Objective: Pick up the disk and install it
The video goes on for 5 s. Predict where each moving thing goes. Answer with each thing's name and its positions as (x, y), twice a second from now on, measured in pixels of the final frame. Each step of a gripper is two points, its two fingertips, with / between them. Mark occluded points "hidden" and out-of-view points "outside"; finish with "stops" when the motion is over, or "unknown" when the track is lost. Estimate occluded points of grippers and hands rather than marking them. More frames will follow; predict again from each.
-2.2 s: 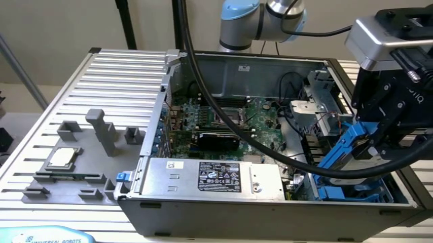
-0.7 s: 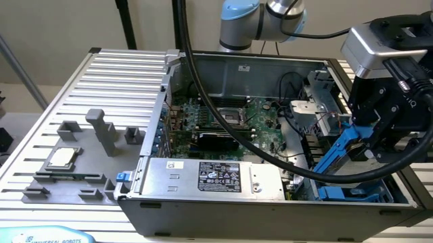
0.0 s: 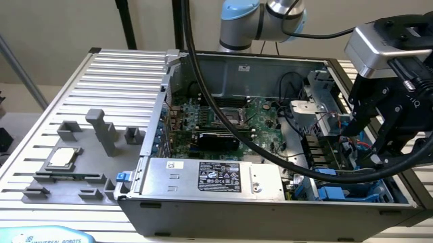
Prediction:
gripper: (349, 134)/(363, 161) (353, 134)/(367, 161) (353, 134)/(367, 161) (353, 134)/(367, 161) (353, 134)/(367, 161) (363, 134)/(378, 160) (376, 135)/(392, 161) (378, 139)/(392, 164) (379, 147)/(387, 160) (379, 149)/(384, 157) (376, 151)/(381, 160)

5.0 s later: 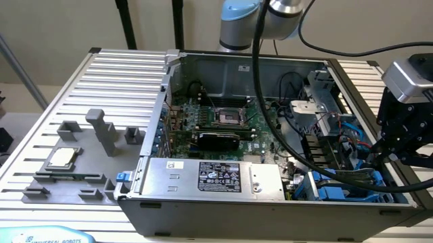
gripper: (376, 151)/(381, 160) (371, 154)/(376, 163) (361, 155)/(365, 163) (355, 146)/(363, 162) (354, 146)/(364, 165) (361, 155)/(371, 175) (365, 157)/(376, 177) (368, 156)/(380, 177) (369, 157)/(382, 177) (371, 157)/(384, 178) (374, 160)/(383, 174)

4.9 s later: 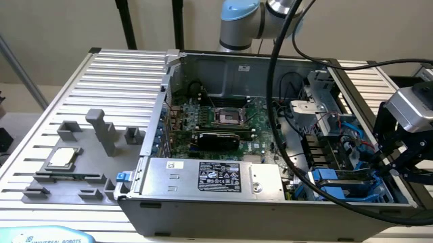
gripper: (373, 160)/(383, 175) (374, 161)/(382, 172) (375, 162)/(379, 168) (372, 162)/(374, 165) (367, 159)/(369, 163) (358, 158)/(361, 161) (348, 158)/(350, 161) (348, 158)/(350, 161) (352, 158)/(354, 162) (356, 160)/(358, 164) (352, 164)/(354, 167)

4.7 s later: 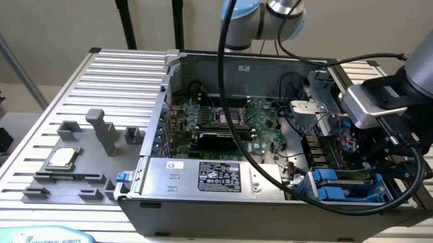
gripper: (355, 162)/(357, 165) (351, 164)/(353, 168) (352, 165)/(354, 169) (354, 167)/(356, 171) (356, 169)/(358, 173) (358, 169)/(359, 173) (362, 168)/(364, 172) (361, 169)/(362, 173) (359, 172)/(361, 176) (357, 167)/(359, 171) (356, 167)/(358, 170)

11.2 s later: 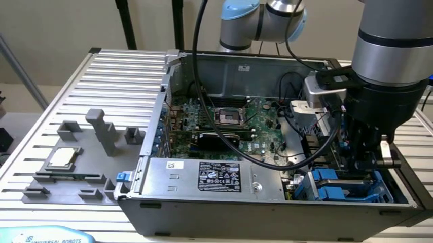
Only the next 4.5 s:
gripper: (354, 168)/(356, 171) (355, 168)/(356, 171) (355, 169)/(356, 172) (354, 169)/(356, 172) (354, 168)/(355, 172) (359, 161)/(362, 168) (365, 155)/(368, 162) (367, 150)/(371, 158) (362, 148)/(366, 155) (360, 146)/(364, 153)

